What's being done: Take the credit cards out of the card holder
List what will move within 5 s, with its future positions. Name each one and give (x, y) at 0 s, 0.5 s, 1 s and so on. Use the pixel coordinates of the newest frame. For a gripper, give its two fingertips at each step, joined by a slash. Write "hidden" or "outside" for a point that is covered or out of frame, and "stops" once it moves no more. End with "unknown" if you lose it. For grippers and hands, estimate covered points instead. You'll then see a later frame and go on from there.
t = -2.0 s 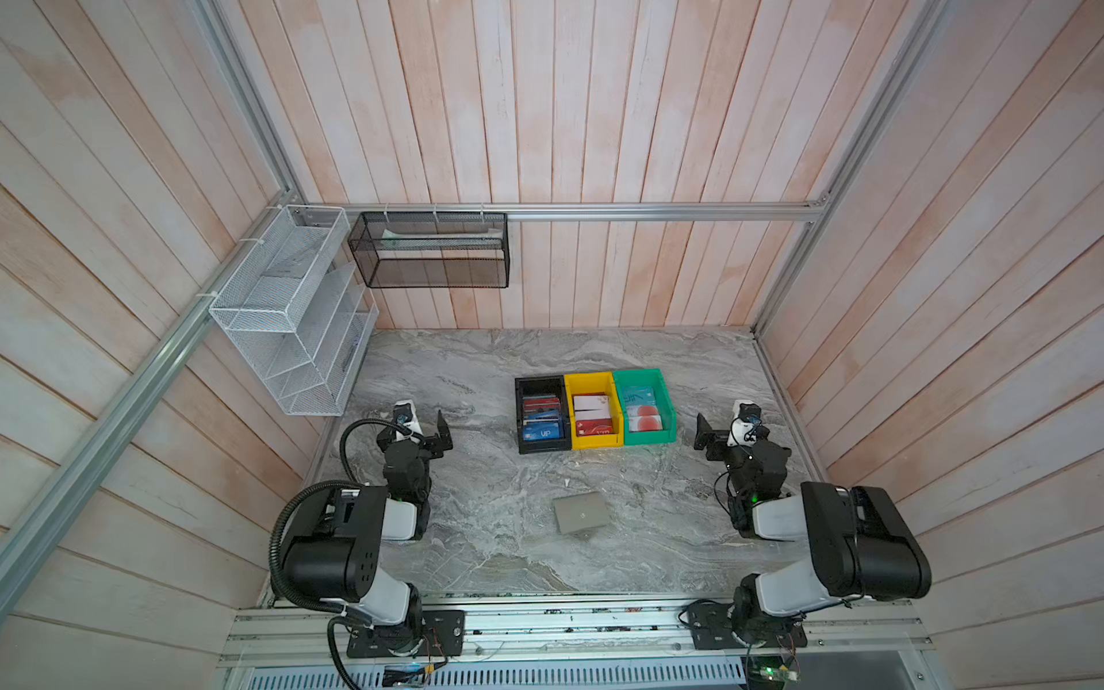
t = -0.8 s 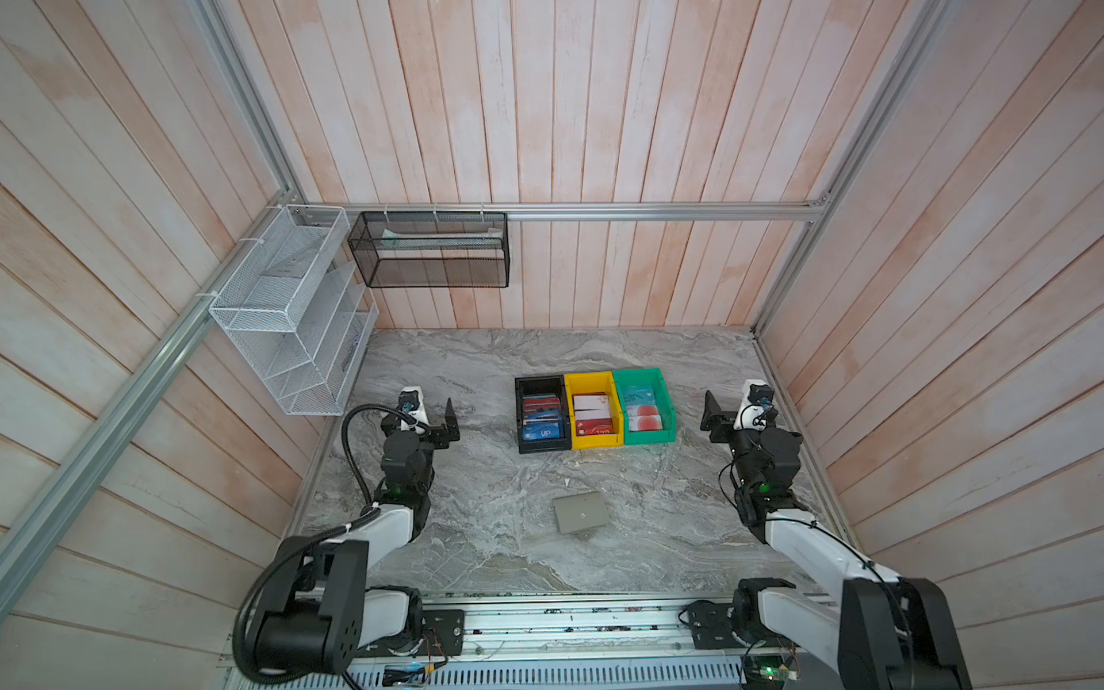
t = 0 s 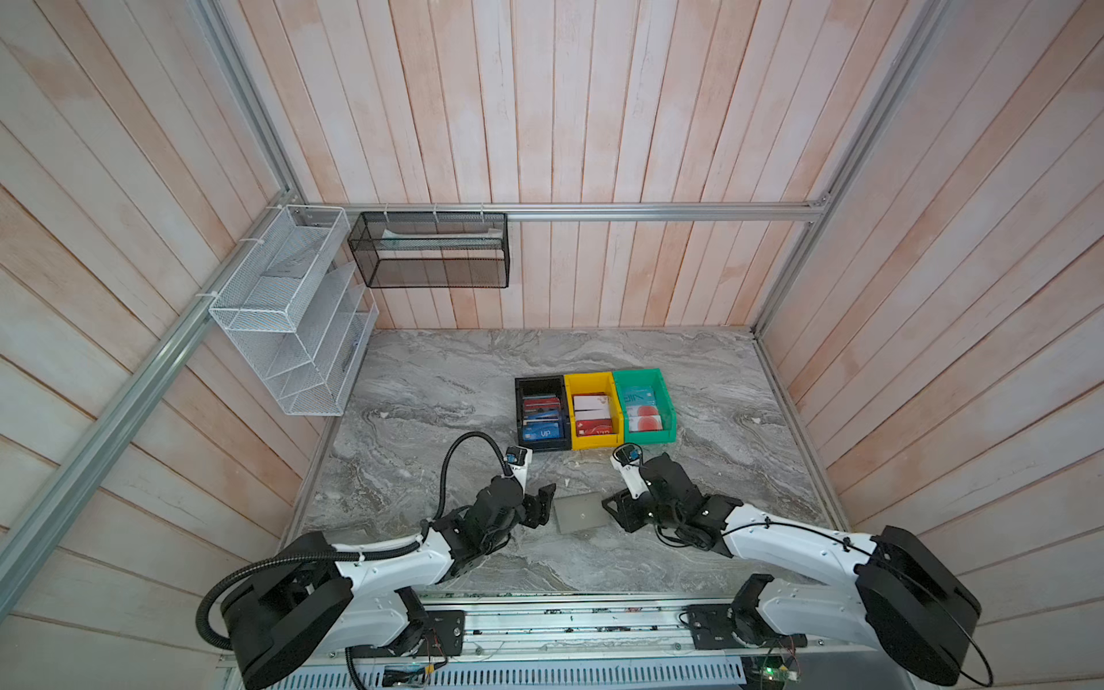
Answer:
grey card holder: (581, 512) (580, 512) (564, 505) (554, 500) (546, 494) (544, 495) (546, 495) (544, 495) (540, 493) (532, 493) (523, 493)
robot's left gripper: (523, 477)/(554, 486) (521, 486)/(551, 494) (516, 491)/(546, 498) (508, 494)/(539, 499) (496, 495)/(527, 498) (489, 493)/(519, 495) (503, 489)/(527, 492) (509, 494)/(528, 496) (509, 500)/(527, 502) (507, 503)/(525, 503) (483, 490)/(501, 487)
robot's right gripper: (604, 502)/(615, 497) (599, 525)/(608, 520) (580, 517)/(588, 512) (561, 492)/(568, 487) (551, 472)/(558, 466) (564, 489)/(574, 484) (566, 499)/(576, 497) (558, 497)/(566, 495) (543, 488)/(550, 486) (525, 481)/(532, 479) (515, 488)/(521, 485)

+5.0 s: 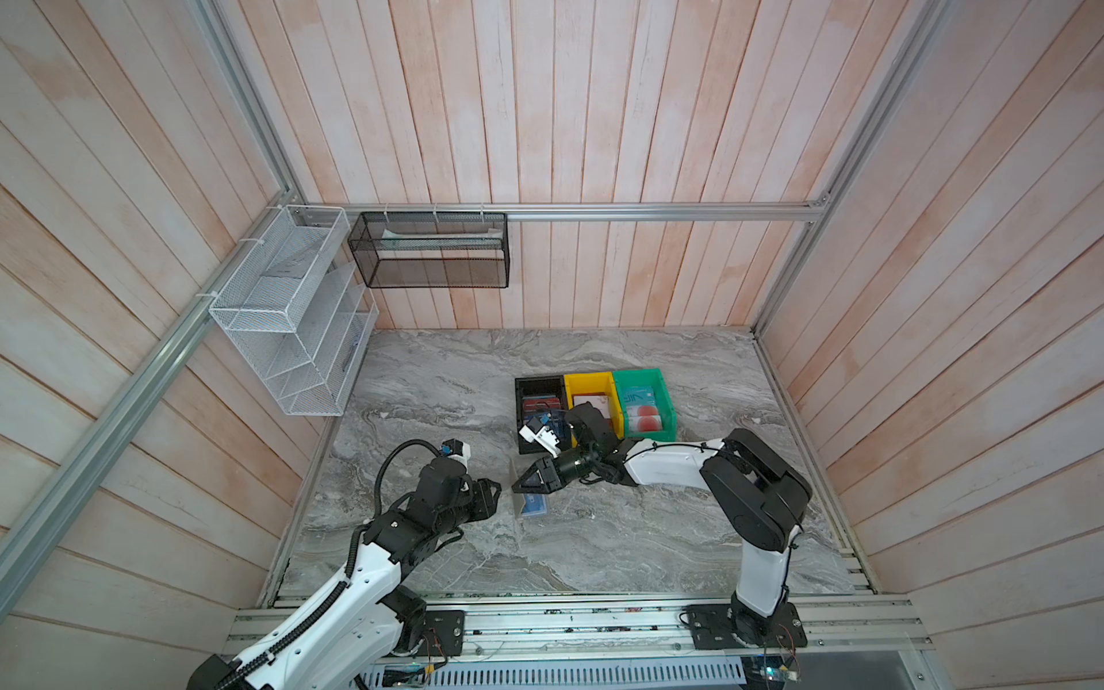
robot's left gripper: (481, 491)/(500, 487) (475, 480)/(493, 473) (492, 470)/(504, 463) (498, 482)/(507, 476) (495, 491)/(505, 485) (494, 501)/(504, 495) (504, 497)/(512, 492) stops
robot's right gripper: (513, 489)/(519, 486) (504, 507)/(507, 505) (504, 511)/(507, 510) (504, 511)/(507, 509) (513, 501)/(516, 500) (529, 499)/(534, 498) stops

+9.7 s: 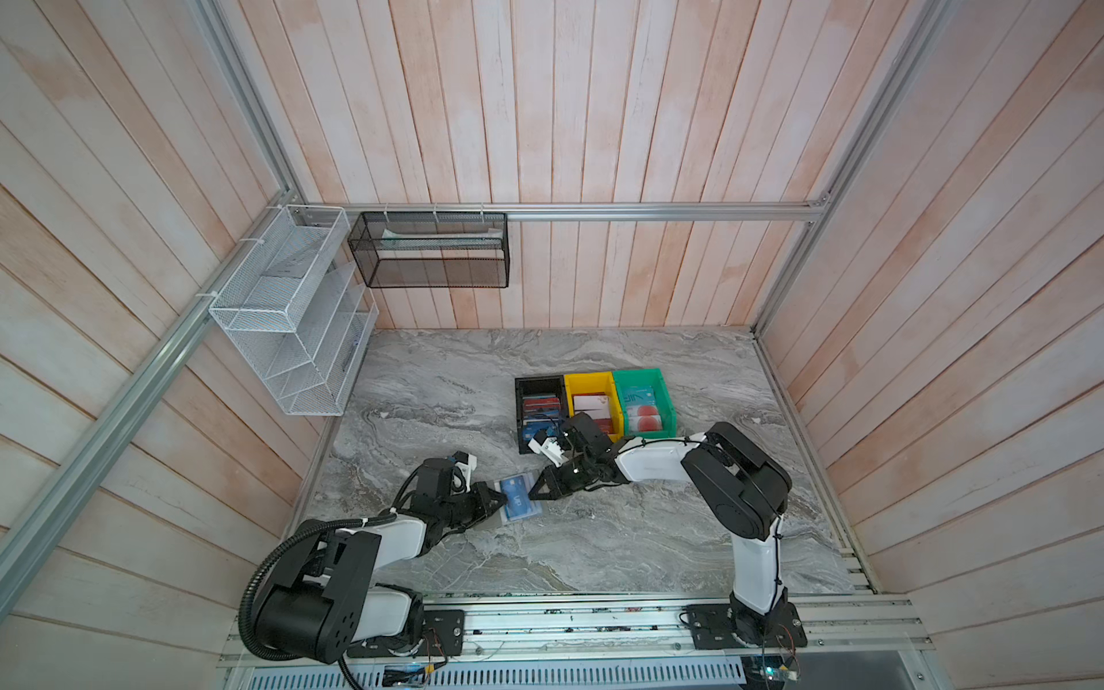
blue credit card: (514, 497) (514, 497) (513, 497) (503, 499) (497, 482) (507, 465) (512, 463) (514, 462) (523, 450) (542, 423) (546, 417)
robot's left gripper: (505, 501)/(507, 499) (505, 500)/(505, 499) (505, 500)/(505, 500) (492, 502)/(492, 501) (478, 479)/(479, 479) (498, 470)/(498, 470) (502, 464)/(503, 464) (503, 466)/(503, 465) (499, 476)/(505, 471) stops
robot's right gripper: (530, 497)/(533, 496) (530, 497)/(533, 496) (530, 497)/(533, 497) (530, 498)/(533, 497) (533, 497)/(537, 496) (525, 463)/(531, 461) (522, 468)/(527, 466) (523, 465)/(523, 465) (529, 456)/(529, 456) (552, 421)/(552, 420) (564, 415)/(564, 415)

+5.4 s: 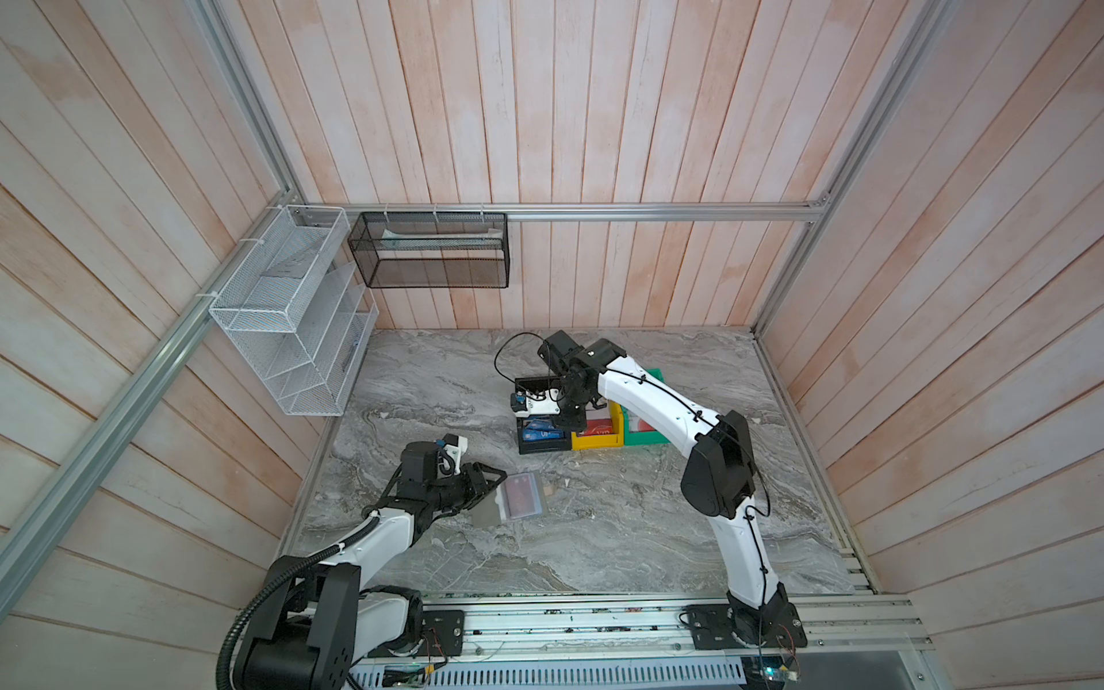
robot's left gripper: (497, 484)/(506, 475) (497, 484)/(506, 476) (497, 483)/(507, 474) (496, 480)/(505, 472) (495, 480)/(504, 471) (491, 482)/(501, 473) (482, 489)/(493, 480) (479, 508)/(489, 499) stops
robot's right gripper: (555, 425)/(555, 425) (554, 421)/(554, 420) (551, 425)/(551, 424) (552, 432)/(552, 432) (553, 434)/(553, 428) (543, 414)/(544, 407) (534, 473)/(534, 472) (531, 488)/(531, 488) stops

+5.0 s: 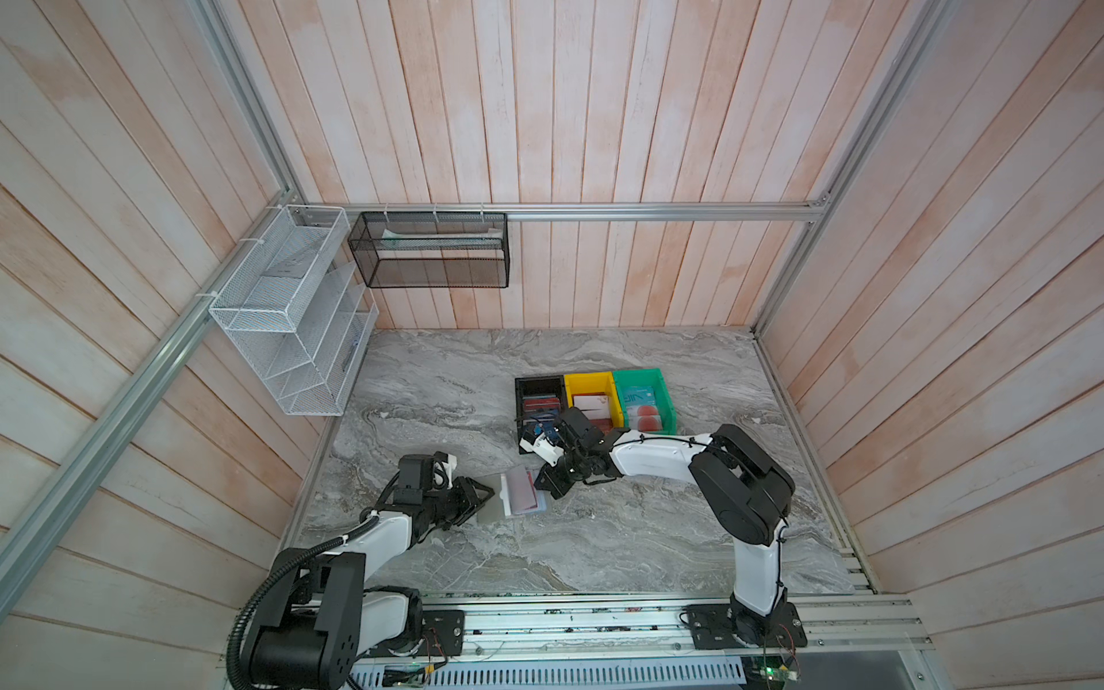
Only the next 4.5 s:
robot's left gripper: (484, 502)/(493, 493) (484, 502)/(493, 494) (470, 480)/(482, 471) (488, 496)/(496, 487) (498, 493)/(501, 489) stops

